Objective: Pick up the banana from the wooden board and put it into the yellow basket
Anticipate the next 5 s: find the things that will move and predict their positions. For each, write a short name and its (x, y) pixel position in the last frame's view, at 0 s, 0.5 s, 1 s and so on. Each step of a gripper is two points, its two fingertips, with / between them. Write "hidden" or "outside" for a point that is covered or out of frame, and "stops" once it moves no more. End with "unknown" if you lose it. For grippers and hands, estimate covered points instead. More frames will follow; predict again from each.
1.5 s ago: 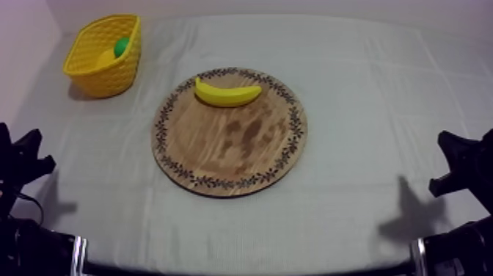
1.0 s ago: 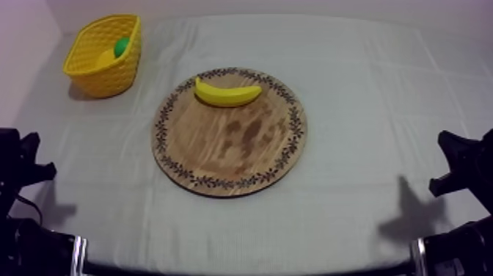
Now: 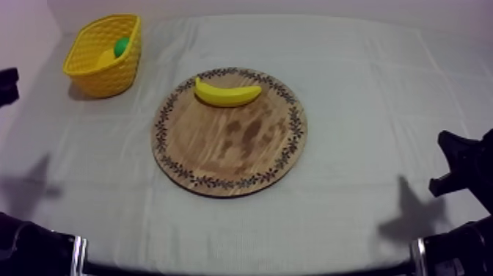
robot's left gripper: (12, 81)/(12, 81) (18, 9)/(18, 9) outside outside outside (187, 10)/(187, 10) (168, 14)/(184, 43) (169, 29)/(183, 61) (183, 55)/(191, 87) (188, 77)/(194, 106) (198, 85)/(203, 112)

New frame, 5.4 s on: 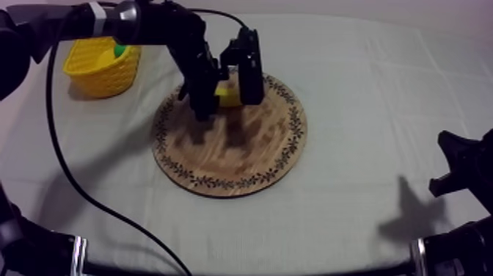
yellow banana: (227, 94) (224, 94) (220, 90) (210, 80) (176, 52) (127, 29) (78, 6) (77, 10) (88, 20) (99, 30) (98, 40)
robot's left gripper: (204, 87)/(209, 113) (209, 90)/(213, 114) (211, 89)/(214, 104) (204, 80)/(207, 94) (168, 51)/(174, 65) (116, 14)/(127, 25) outside outside (78, 18)/(91, 19) (91, 33)/(104, 35) (95, 43)/(107, 45)

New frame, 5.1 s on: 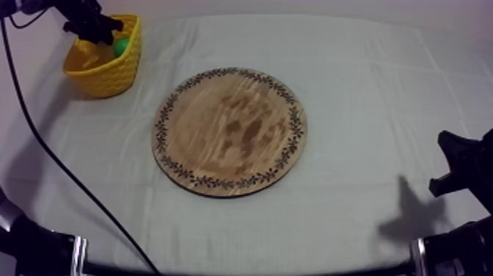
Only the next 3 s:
yellow banana: (98, 42) (96, 56) stops
robot's left gripper: (96, 44)/(107, 45) (86, 44)/(109, 46) (73, 29)/(91, 29) (43, 12)/(44, 12) (12, 16)/(12, 16) outside (13, 111)/(13, 111)

